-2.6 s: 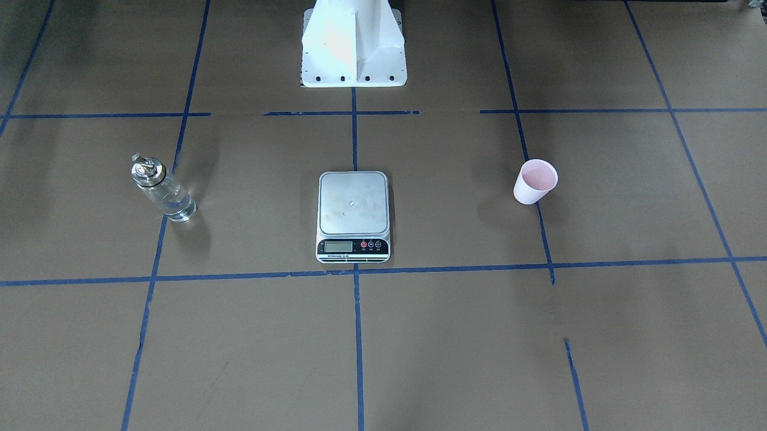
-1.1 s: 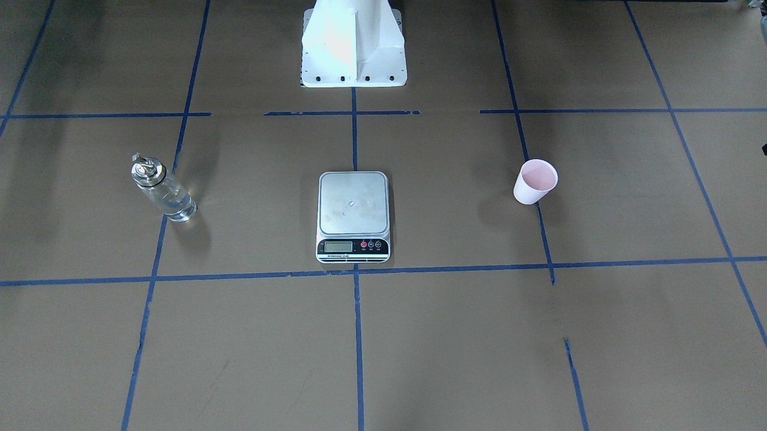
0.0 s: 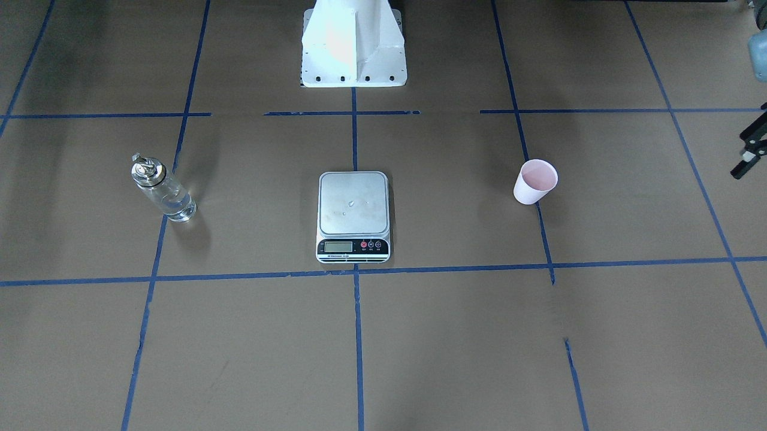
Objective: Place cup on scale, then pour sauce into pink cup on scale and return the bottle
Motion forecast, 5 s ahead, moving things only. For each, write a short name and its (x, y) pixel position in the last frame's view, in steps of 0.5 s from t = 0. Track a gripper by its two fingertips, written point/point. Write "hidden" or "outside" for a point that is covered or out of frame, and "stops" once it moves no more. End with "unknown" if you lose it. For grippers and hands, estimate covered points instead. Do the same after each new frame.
pink cup: (535, 182) (535, 182) (535, 182) (535, 182) (526, 181) (499, 178) (471, 175) (420, 190) (370, 203) (365, 199) (362, 197)
right gripper: (735, 176)/(762, 180) (659, 172)/(686, 175) (583, 168)/(610, 171) (553, 169)/(575, 172) (537, 172)/(553, 174) (514, 171)/(524, 173) (490, 170)/(495, 172) (438, 185)/(443, 187) (387, 200)/(392, 201) (381, 196)/(386, 198) (375, 194)/(383, 195)

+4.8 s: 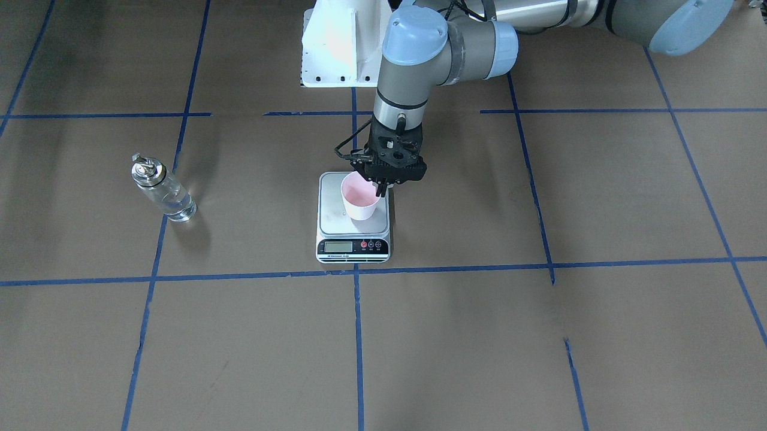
left gripper: outside outside outside outside outside (122, 119)/(173, 113) (126, 129)/(176, 124) (131, 147)/(181, 145) (137, 165)/(186, 165) (145, 181)/(197, 181) (146, 188)/(197, 187)
right gripper: (378, 194)/(382, 195) (371, 194)/(385, 196) (400, 191)/(433, 199) (435, 187)/(488, 202) outside outside outside outside outside outside outside

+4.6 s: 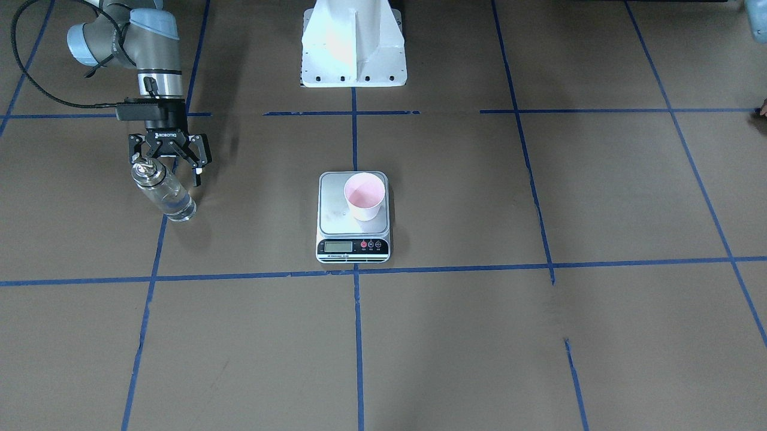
clear glass bottle with metal spout: (164, 189) (164, 189) (164, 189) (164, 189) (163, 189) (165, 187) (168, 183) (177, 179) (187, 176) (199, 173) (213, 171)
left gripper: (146, 183)/(198, 183) (146, 188)/(197, 187) (145, 193)/(196, 192) (145, 198)/(195, 196) (150, 201)/(191, 198) (153, 200)/(191, 197) (155, 197)/(194, 194) (163, 195)/(203, 191) (171, 192)/(212, 189) (182, 190)/(223, 186) (194, 188)/(235, 184)

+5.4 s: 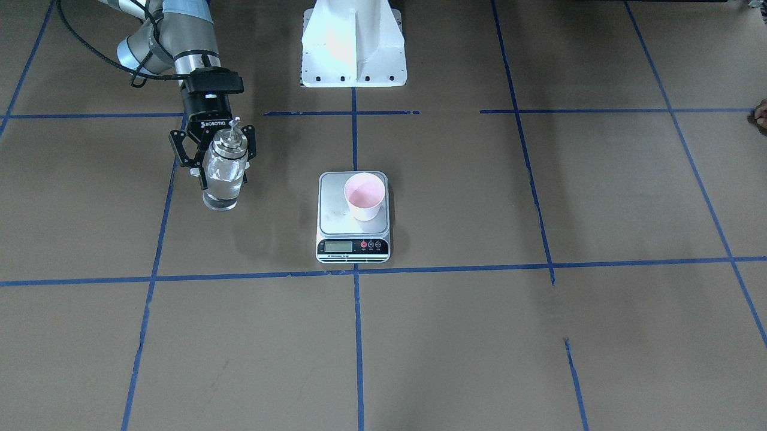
clear glass bottle with metal spout: (224, 169) (247, 173) (262, 178) (261, 183) (260, 184) (259, 185) (260, 188) (261, 192) (266, 194) (274, 194) (279, 194)
left gripper: (204, 187)/(244, 182) (224, 190)/(264, 186) (237, 193)/(276, 190) (232, 195)/(268, 191) (231, 195)/(265, 190) (229, 195)/(262, 189) (229, 195)/(258, 189) (230, 196)/(257, 190) (236, 196)/(260, 191) (246, 195)/(267, 192) (253, 194)/(271, 193)

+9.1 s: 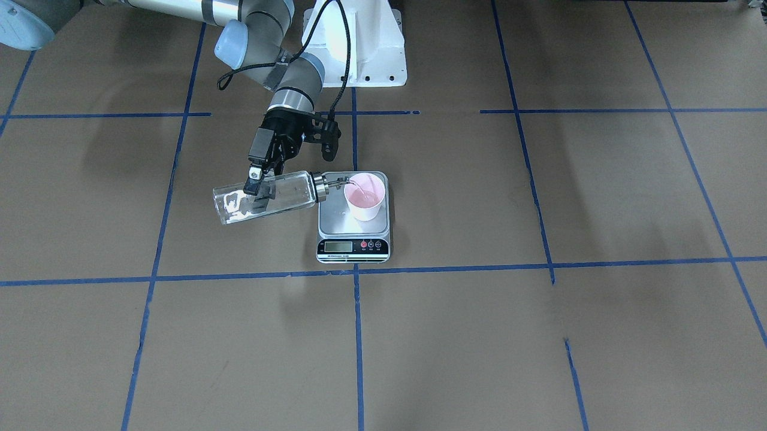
clear glass bottle with metal spout: (272, 196) (279, 191) (287, 186) (269, 179) (241, 173) (203, 171) (167, 176) (162, 181) (158, 186) (161, 188) (164, 190)
left gripper: (249, 194)/(265, 199) (255, 192)/(276, 193) (260, 190)/(288, 188) (246, 188)/(279, 184) (224, 187)/(261, 180) (191, 189)/(230, 181) (156, 193)/(195, 187) (151, 197)/(190, 192) (146, 201)/(186, 196) stops

